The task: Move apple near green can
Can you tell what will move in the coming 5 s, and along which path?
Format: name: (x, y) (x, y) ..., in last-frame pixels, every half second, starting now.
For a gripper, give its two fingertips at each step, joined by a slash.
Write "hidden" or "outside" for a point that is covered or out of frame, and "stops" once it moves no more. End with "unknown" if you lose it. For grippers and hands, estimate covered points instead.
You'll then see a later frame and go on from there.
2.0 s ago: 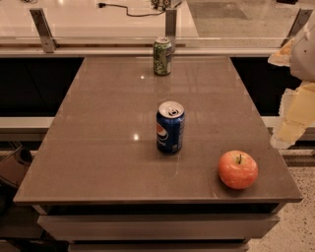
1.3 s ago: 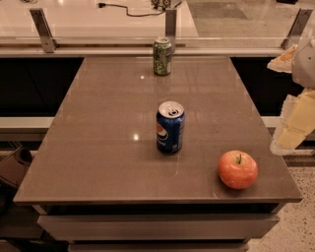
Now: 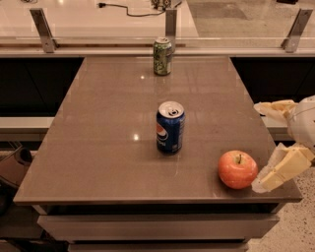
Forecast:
red apple: (238, 170) (238, 170) (238, 170) (238, 170) (234, 164) (229, 162) (229, 162) (233, 155) (240, 133) (245, 107) (242, 82)
robot gripper: (255, 106)/(254, 188) (253, 113)/(251, 192) (247, 120)/(245, 194) (239, 128)/(238, 194) (225, 142)/(224, 182) (218, 142)/(218, 179) (218, 143)/(218, 178) (222, 135)/(221, 170) (230, 115)/(228, 147) (236, 91)/(233, 118) (232, 69)/(227, 92)

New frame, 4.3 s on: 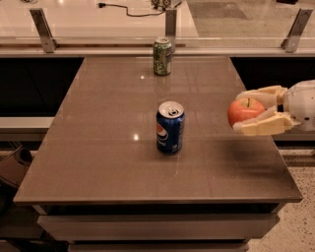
red apple: (247, 115) (243, 90) (239, 66) (232, 47) (223, 43) (214, 40) (203, 42) (196, 53) (191, 63) (188, 70) (185, 73)
robot gripper: (237, 98)/(234, 127) (233, 76)/(229, 101) (230, 54)/(224, 75) (223, 38)/(216, 54) (215, 35)/(207, 49) (207, 33)/(200, 47) (196, 35)/(190, 47) (190, 45)/(184, 57) (185, 55)/(179, 66) (182, 63)/(176, 74) (178, 66)/(172, 77)

